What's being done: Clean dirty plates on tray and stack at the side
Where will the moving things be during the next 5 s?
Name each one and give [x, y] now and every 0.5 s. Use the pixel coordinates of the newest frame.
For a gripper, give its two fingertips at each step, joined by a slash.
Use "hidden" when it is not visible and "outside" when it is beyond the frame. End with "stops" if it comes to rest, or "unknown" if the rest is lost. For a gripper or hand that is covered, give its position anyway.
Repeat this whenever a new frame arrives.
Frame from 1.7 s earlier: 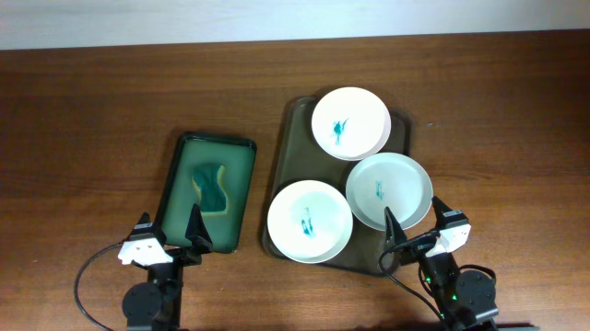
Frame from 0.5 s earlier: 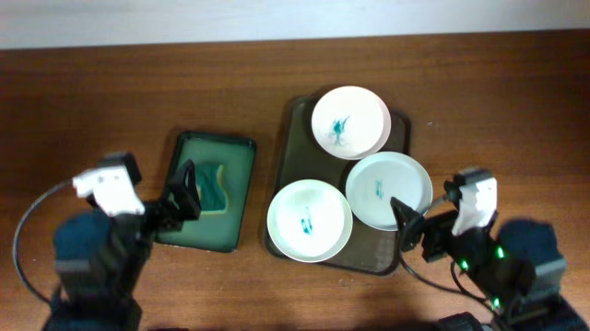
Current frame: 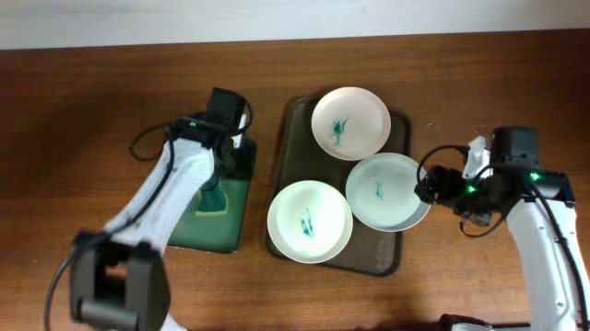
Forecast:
green and yellow sponge: [210, 188] [243, 166] [293, 159] [376, 190] [382, 184] [293, 166] [210, 186] stops
pale grey-blue plate: [389, 191] [389, 191] [388, 190] [386, 188] [386, 191] [383, 188] [384, 184] [393, 177] [433, 182] [473, 187] [490, 188]
robot's left gripper: [222, 162]/[252, 165] [210, 188]/[210, 188] [352, 138]/[352, 138] [359, 171]/[359, 171] [401, 189]/[401, 189] [277, 128]/[277, 128] [195, 156]/[232, 152] [182, 145]/[231, 139] stops
robot's right gripper: [416, 189]/[451, 204] [421, 189]/[455, 202] [424, 188]/[434, 193] [422, 199]/[422, 199] [424, 201]/[424, 201] [421, 201]/[421, 201] [448, 190]/[448, 190] [418, 174]/[418, 174] [443, 163]/[443, 163] [461, 163]/[481, 178] [339, 209]/[345, 207]

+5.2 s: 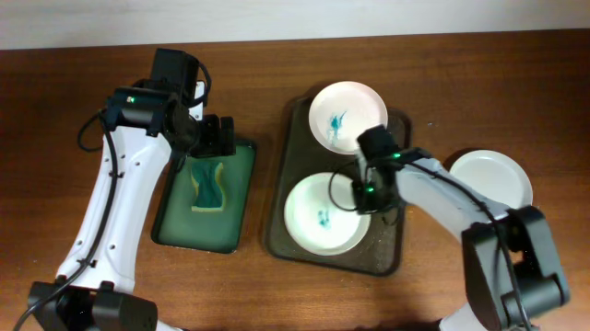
green and yellow sponge: [207, 186] [209, 190] [214, 184] [220, 166] [313, 166] [327, 191] [363, 197] [354, 188] [322, 183] [268, 156] [214, 176]
cream white plate: [327, 213] [344, 201] [347, 200] [347, 200] [348, 200] [348, 200] [353, 193] [345, 190] [341, 188] [348, 196] [347, 187]
robot's left gripper: [181, 149]/[230, 144] [213, 191]/[213, 191] [216, 188]/[222, 188] [221, 158]/[221, 158] [314, 166]/[314, 166] [330, 191]/[330, 191] [370, 200]/[370, 200] [314, 179]/[314, 179] [341, 196]/[341, 196] [274, 146]/[274, 146] [202, 174]/[210, 173]
robot's right gripper: [365, 206]/[365, 206] [387, 198]/[387, 198] [387, 198]/[388, 198] [386, 198]/[388, 198] [383, 197]/[383, 197] [385, 195]/[390, 196] [388, 193]/[388, 193] [376, 194]/[377, 194] [378, 194]/[379, 194] [392, 198]/[392, 198] [388, 184]/[389, 184]

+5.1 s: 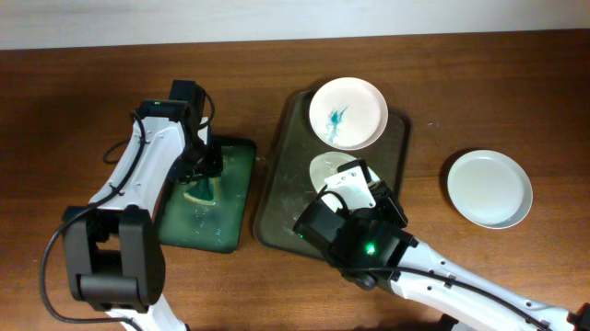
cream white plate: [347, 184] [348, 184] [348, 184] [423, 185] [492, 186] stops
pale pink plate: [348, 114] [348, 114] [348, 114] [348, 114] [348, 114] [348, 114] [337, 135] [337, 146] [337, 178] stops
robot's left gripper: [200, 178]/[216, 176] [186, 158]/[233, 151] [186, 158]/[233, 151] [186, 158]/[233, 151] [186, 158]/[233, 152] [186, 158]/[233, 152] [186, 158]/[233, 152] [186, 159]/[233, 153] [230, 152]/[275, 154] [323, 195]/[344, 197] [218, 157]/[256, 158]
robot's right gripper: [383, 184]/[383, 184] [384, 184]/[384, 184] [384, 184]/[384, 184] [443, 172]/[443, 172] [498, 161]/[515, 182] [380, 123]/[395, 123] [384, 172]/[394, 173] [371, 148]/[372, 148] [367, 174]/[382, 178] [384, 178]/[396, 178] [374, 182]/[375, 182]

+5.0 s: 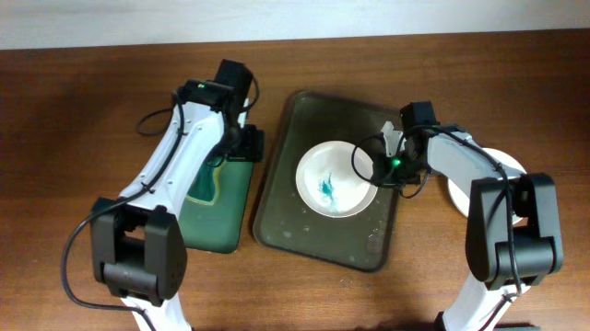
green and yellow sponge: [205, 182] [231, 162] [258, 143] [305, 158] [337, 170] [298, 166] [225, 152] [202, 180] stops
pale pink plate: [336, 179] [337, 179] [337, 179] [342, 176] [344, 173] [342, 174] [353, 175] [339, 175] [336, 164] [315, 195] [320, 211]
robot's left gripper: [218, 157]/[256, 158] [211, 188]/[211, 188] [244, 158]/[244, 158] [336, 187]/[336, 187] [369, 193]/[369, 193] [292, 176]/[292, 176] [201, 156]/[201, 156] [180, 167]/[210, 161] [159, 175]/[210, 166] stops
robot's right gripper: [374, 182]/[375, 182] [375, 183]/[376, 183] [375, 184]/[378, 184] [376, 186]/[378, 186] [380, 186]/[382, 186] [377, 190]/[377, 190] [410, 173]/[410, 173] [375, 169]/[375, 169] [376, 166]/[376, 166] [337, 183]/[367, 173] [409, 161]/[473, 155]

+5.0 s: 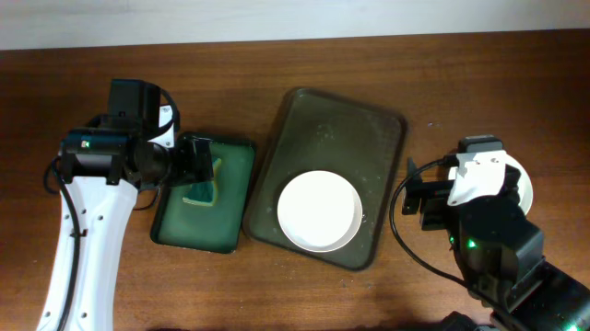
pale pink plate: [320, 211] [320, 211] [319, 209] [406, 141] [383, 137] [470, 177] [492, 186] stops
robot's left gripper: [159, 175]/[210, 166] [159, 176]/[210, 166] [159, 176]/[210, 166] [159, 176]/[210, 166] [159, 175]/[210, 166] [160, 176]/[211, 166] [160, 176]/[211, 166] [160, 176]/[211, 166] [160, 176]/[211, 166] [131, 162]/[187, 152] [152, 211]/[200, 206]
robot's right gripper: [409, 161]/[473, 155] [337, 200]/[372, 187] [359, 202]/[359, 202] [445, 142]/[446, 142] [393, 145]/[393, 145] [544, 200]/[544, 200] [401, 180]/[447, 158] [406, 193]/[455, 185] [394, 206]/[436, 199] stops

